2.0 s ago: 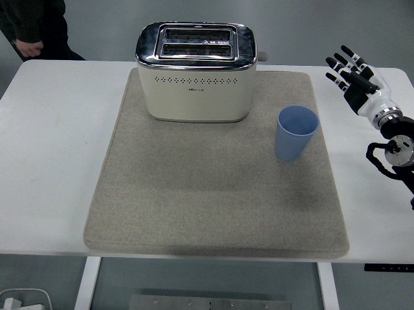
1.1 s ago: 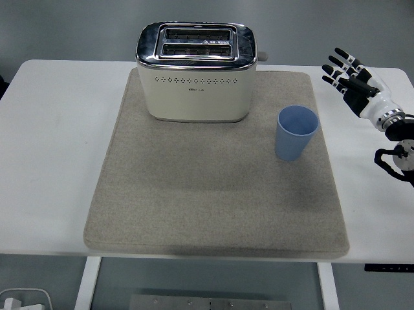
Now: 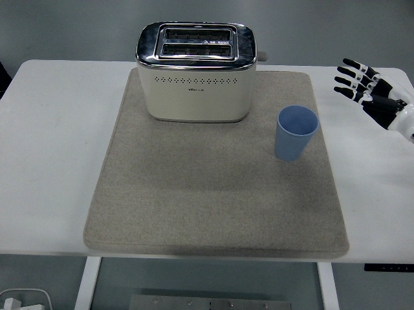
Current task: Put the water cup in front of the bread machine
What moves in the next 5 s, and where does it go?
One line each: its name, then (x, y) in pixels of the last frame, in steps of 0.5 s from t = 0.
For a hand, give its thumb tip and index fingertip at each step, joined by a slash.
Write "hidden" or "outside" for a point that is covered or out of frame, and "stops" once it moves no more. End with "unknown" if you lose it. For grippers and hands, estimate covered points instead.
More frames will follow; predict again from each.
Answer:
blue plastic cup: (296, 132) (296, 132) (296, 132) (296, 132) (296, 132) (296, 132) (294, 132) (291, 133) (274, 131) (241, 127) (205, 128)
right black and white robot hand: (343, 92)/(344, 60) (348, 119)/(347, 82) (335, 130)/(334, 92) (317, 139)/(317, 100) (304, 142)/(303, 103) (293, 142)/(294, 102) (287, 140)/(287, 101) (284, 139)/(283, 102) (268, 136)/(265, 100) (235, 132)/(230, 94) (198, 134)/(193, 95)

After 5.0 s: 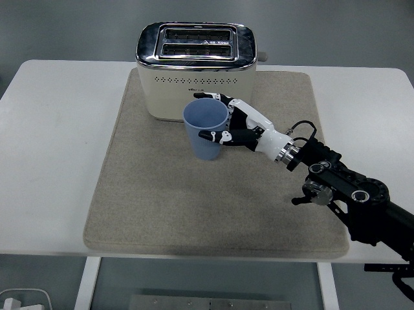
blue plastic cup: (206, 128) (190, 132) (193, 133) (194, 135) (196, 136) (195, 137) (202, 135) (209, 135) stops
right black and white robot hand: (199, 134)/(194, 95) (180, 139)/(178, 101) (182, 139)/(181, 101) (184, 143)/(183, 105) (183, 142)/(185, 101) (182, 144)/(182, 101) (201, 138)/(201, 97) (221, 136)/(220, 95) (242, 134)/(240, 93) (281, 113)/(284, 76) (298, 84)/(298, 53)

